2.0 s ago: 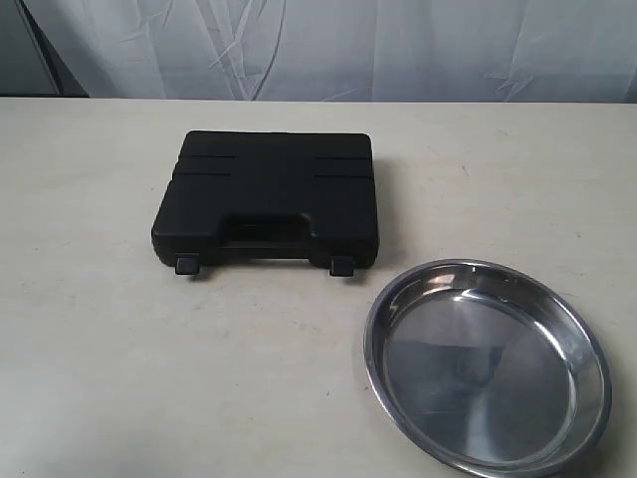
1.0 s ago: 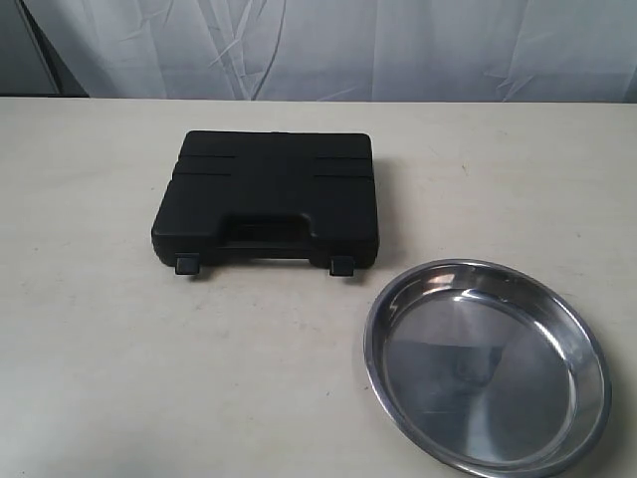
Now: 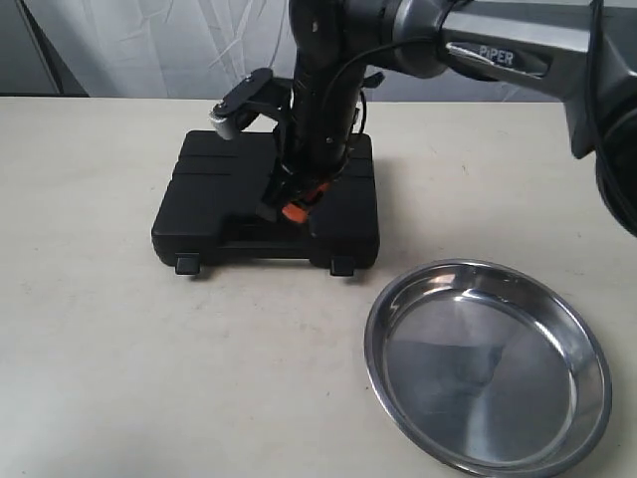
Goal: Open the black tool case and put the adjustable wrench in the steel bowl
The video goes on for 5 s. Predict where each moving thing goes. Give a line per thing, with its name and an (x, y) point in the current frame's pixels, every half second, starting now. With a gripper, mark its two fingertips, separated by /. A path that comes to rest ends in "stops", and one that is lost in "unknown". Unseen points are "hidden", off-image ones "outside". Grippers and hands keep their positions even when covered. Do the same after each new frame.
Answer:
black tool case: (267, 200) (267, 200) (267, 200) (269, 204) (292, 216) (337, 174) (352, 174) (361, 189) stops
black-handled adjustable wrench: hidden hidden hidden hidden (306, 230) (331, 219) (339, 216) stops
robot's right gripper: (293, 216)/(311, 194) (264, 259)/(281, 229) (268, 260)/(277, 243) (260, 235)/(269, 219) (260, 170)/(269, 156) (367, 42)/(375, 31) (391, 38)/(420, 4) (343, 111)/(354, 102) (306, 127)/(306, 126) (374, 179)/(375, 179) (300, 134)/(301, 134)

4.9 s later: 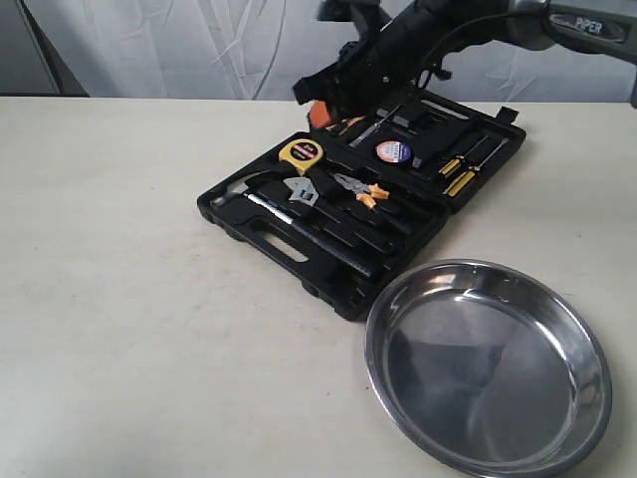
black-handled adjustable wrench: (339, 216) (339, 216) (339, 216) (339, 208) (365, 172) (411, 231) (463, 340) (477, 381) stops
robot's right gripper: (314, 121)/(314, 121) (324, 209)/(347, 196) (316, 228)/(337, 212) (321, 217)/(333, 207) (319, 141)/(334, 131) (413, 258)/(433, 248) (449, 353)/(470, 345) (443, 361)/(480, 347) (517, 219)/(518, 219) outside outside

